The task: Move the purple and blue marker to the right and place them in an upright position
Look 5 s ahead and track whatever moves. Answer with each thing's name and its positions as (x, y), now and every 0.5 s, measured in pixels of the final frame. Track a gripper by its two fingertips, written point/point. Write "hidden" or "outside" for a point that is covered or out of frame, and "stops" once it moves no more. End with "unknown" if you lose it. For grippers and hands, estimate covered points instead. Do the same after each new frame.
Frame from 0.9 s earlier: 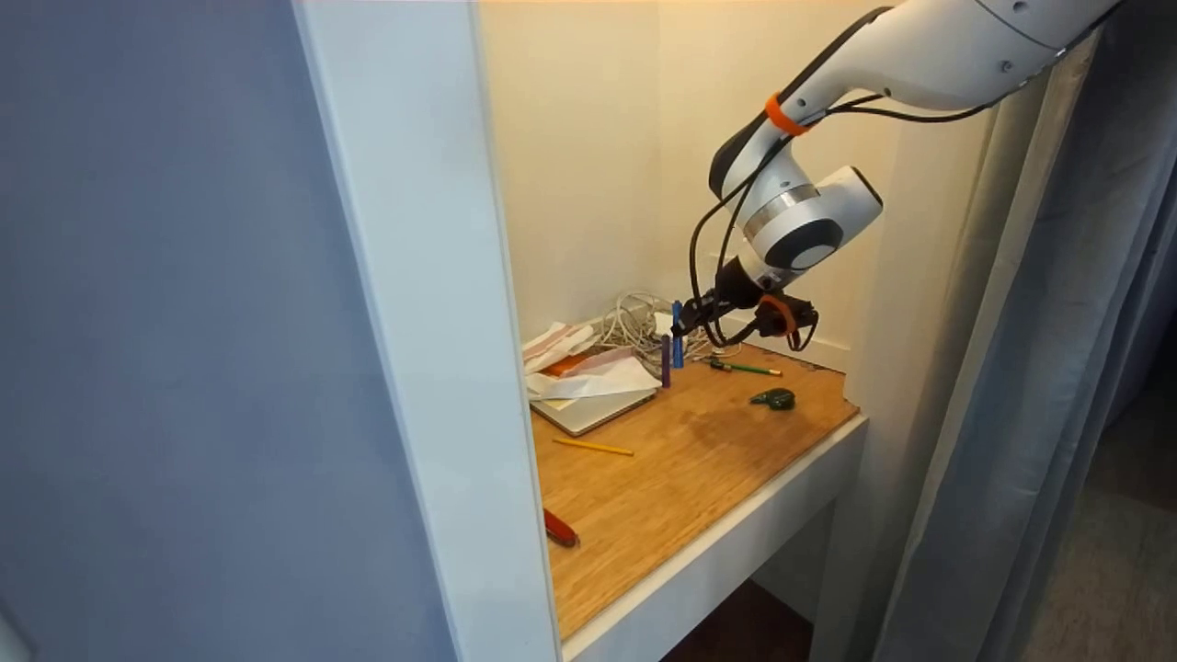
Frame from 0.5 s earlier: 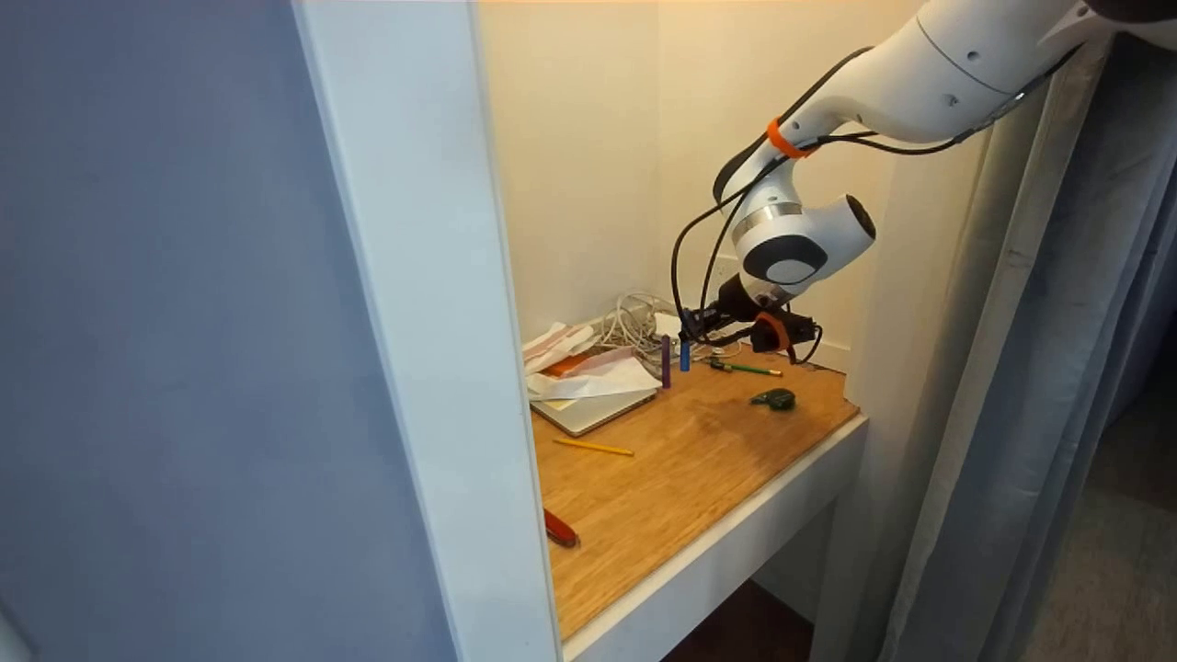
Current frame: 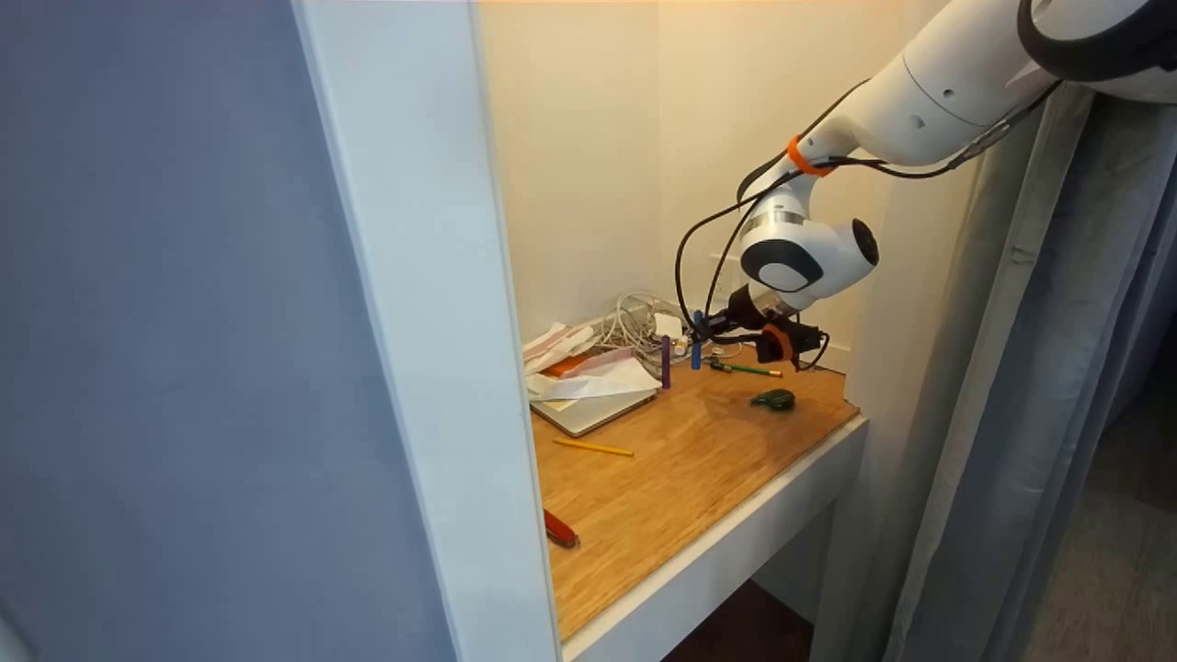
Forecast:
blue marker: (697, 340) (697, 342) (692, 347) (688, 353) (685, 359) stops
gripper: (702, 338)/(696, 340) (702, 339)/(695, 341) (698, 349)/(692, 350) (692, 349)/(687, 351) (689, 358)/(683, 361) (689, 357)/(683, 360) (689, 360)/(683, 363) (691, 360)/(682, 364) (694, 360)/(681, 366) (694, 361)/(682, 366) (712, 372)/(689, 387)

